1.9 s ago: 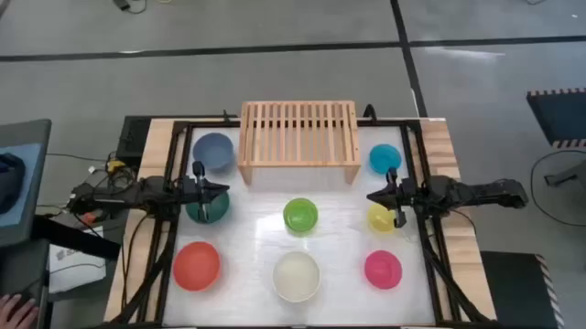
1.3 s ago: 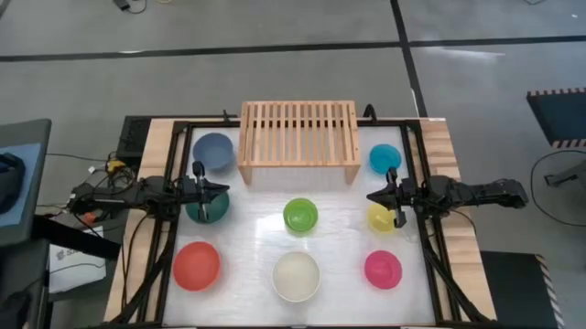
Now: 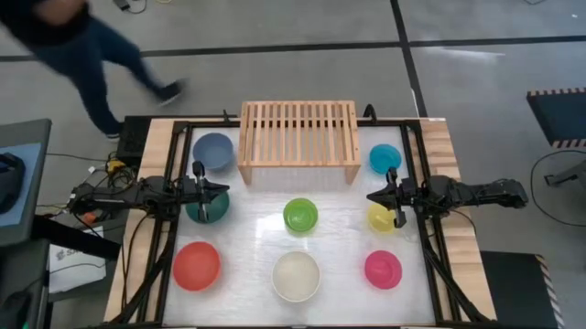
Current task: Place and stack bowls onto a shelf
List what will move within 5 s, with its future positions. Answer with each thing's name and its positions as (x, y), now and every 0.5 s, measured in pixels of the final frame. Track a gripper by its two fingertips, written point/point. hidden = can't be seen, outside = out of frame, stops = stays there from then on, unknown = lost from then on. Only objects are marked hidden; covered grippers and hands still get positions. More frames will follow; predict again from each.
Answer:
translucent cyan bowl: (385, 159) (385, 159) (385, 159) (385, 159) (385, 159) (385, 159) (385, 156) (386, 130) (374, 107) (348, 105) (335, 108)
robot's left gripper: (230, 188)/(230, 188) (230, 187)/(230, 187) (227, 176)/(227, 176) (221, 157)/(221, 157) (218, 143)/(224, 145) (216, 144)/(222, 147) (215, 143)/(222, 146) (215, 142)/(221, 145) (215, 142)/(221, 146) (216, 144)/(222, 148) (213, 154)/(219, 157)
robot's right gripper: (367, 198)/(367, 196) (367, 197)/(367, 196) (375, 174)/(375, 173) (388, 138)/(389, 138) (388, 146)/(395, 147) (397, 155)/(408, 158) (395, 160)/(397, 160) (396, 137)/(397, 137) (386, 116)/(386, 116) (354, 106)/(354, 106) (345, 111)/(349, 111)

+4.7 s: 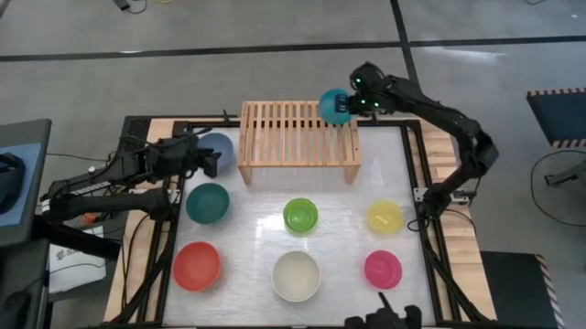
translucent cyan bowl: (336, 107) (335, 109) (334, 112) (333, 115) (332, 127) (334, 131) stops
robot's left gripper: (215, 150)/(221, 153) (213, 154)/(219, 157) (213, 154)/(219, 157) (215, 156)/(221, 159) (217, 160)/(223, 163) (216, 158)/(222, 162) (217, 152)/(223, 157) (218, 137)/(225, 142) (229, 127)/(237, 131) stops
robot's right gripper: (347, 109)/(348, 109) (344, 111)/(351, 111) (346, 107)/(355, 107) (347, 112)/(348, 111) (346, 126)/(347, 126) (344, 124)/(350, 123) (367, 132)/(375, 131) (367, 169)/(375, 168) (370, 189)/(377, 186) (371, 201)/(377, 199) (368, 203)/(375, 201)

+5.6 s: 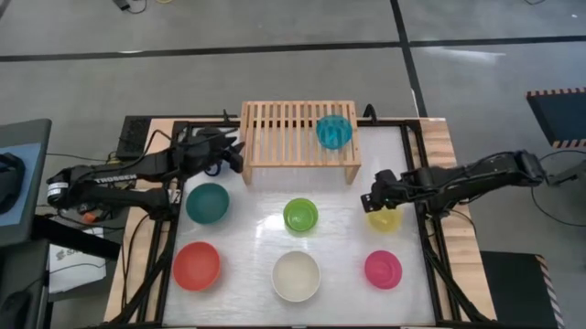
translucent yellow bowl: (385, 216) (385, 216) (385, 218) (381, 215) (369, 183) (355, 146) (339, 123) (337, 127) stops
robot's left gripper: (238, 137)/(245, 142) (239, 150)/(246, 154) (239, 158)/(245, 162) (239, 159)/(245, 164) (239, 160)/(245, 165) (238, 158)/(244, 162) (239, 160)/(245, 164) (239, 160)/(245, 164) (239, 159)/(245, 163) (251, 161)/(257, 165) (257, 165)/(263, 168)
robot's right gripper: (367, 204)/(375, 203) (380, 199)/(390, 198) (383, 204)/(393, 202) (388, 208)/(394, 206) (388, 203)/(388, 203) (365, 131)/(365, 131) (350, 119)/(351, 119) (348, 118)/(353, 116) (353, 121)/(362, 118) (376, 186)/(384, 182) (381, 248)/(386, 241)

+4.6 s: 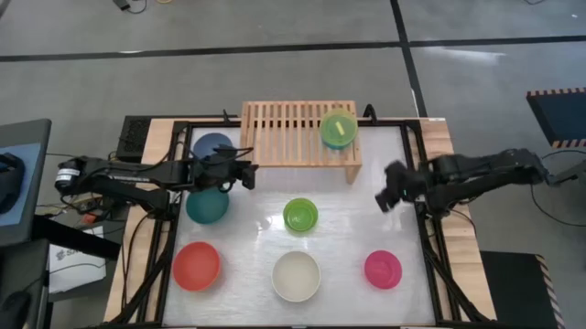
translucent pink bowl: (383, 270) (383, 270) (376, 266) (350, 227) (336, 155) (340, 123) (340, 126) stops
robot's left gripper: (253, 163)/(259, 166) (257, 165)/(263, 169) (257, 166)/(262, 169) (257, 167)/(262, 172) (254, 166)/(260, 170) (254, 166)/(260, 170) (255, 166)/(260, 171) (247, 160)/(253, 166) (233, 173)/(239, 178) (249, 205)/(254, 211) (243, 214)/(248, 221)
robot's right gripper: (379, 200)/(387, 195) (383, 252)/(387, 244) (383, 261)/(385, 258) (355, 229)/(356, 229) (343, 129)/(344, 129) (354, 117)/(356, 116) (356, 117)/(360, 116) (350, 119)/(357, 117) (353, 126)/(358, 123) (340, 189)/(345, 184) (319, 213)/(324, 209)

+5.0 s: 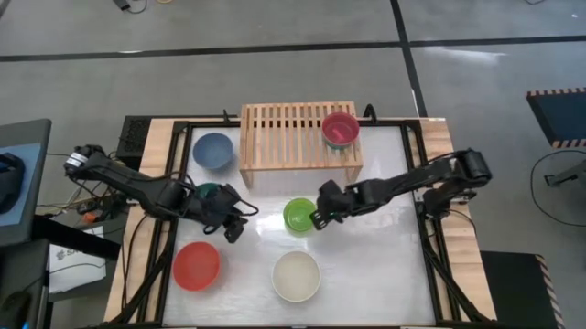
translucent lime green bowl: (300, 215) (303, 217) (308, 216) (321, 181) (334, 146) (341, 126) stops
slate blue bowl: (213, 152) (213, 152) (213, 152) (213, 152) (213, 152) (213, 152) (213, 152) (213, 152) (213, 152) (214, 151) (224, 146)
robot's left gripper: (243, 214)/(248, 221) (231, 208)/(234, 216) (231, 203)/(235, 211) (230, 199)/(234, 207) (230, 197)/(234, 204) (229, 193)/(234, 199) (225, 182)/(231, 187) (194, 145)/(202, 146) (189, 144)/(199, 143) (195, 156)/(203, 156) (194, 147)/(194, 147)
robot's right gripper: (319, 213)/(324, 209) (313, 218)/(318, 216) (316, 211)/(316, 211) (319, 180)/(320, 180) (343, 131)/(344, 131) (354, 117)/(358, 117) (349, 116)/(355, 115) (357, 118)/(363, 116) (364, 127)/(371, 125) stops

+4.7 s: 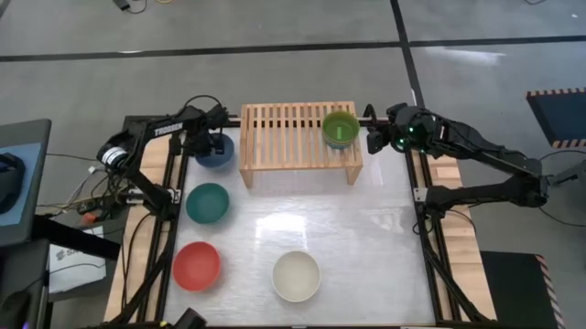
slate blue bowl: (214, 151) (231, 143) (248, 136) (265, 128) (271, 127) stops
cream white bowl: (297, 276) (297, 276) (297, 276) (297, 276) (297, 276) (297, 276) (297, 276) (297, 276) (297, 276) (298, 270) (298, 249)
robot's left gripper: (196, 157)/(200, 157) (191, 130)/(191, 130) (226, 108)/(226, 108) (249, 121)/(249, 121) (251, 115)/(256, 116) (214, 119)/(224, 122) (213, 160)/(221, 164) (215, 183)/(222, 188) (234, 204)/(237, 212) (242, 209)/(245, 218) (260, 215)/(262, 224)
robot's right gripper: (367, 129)/(373, 125) (368, 127)/(375, 124) (362, 125)/(369, 123) (359, 134)/(365, 132) (361, 142)/(367, 140) (362, 144)/(369, 143) (352, 149)/(358, 147) (335, 214)/(339, 209) (301, 258)/(307, 250) (307, 254)/(309, 252) (306, 234)/(307, 233)

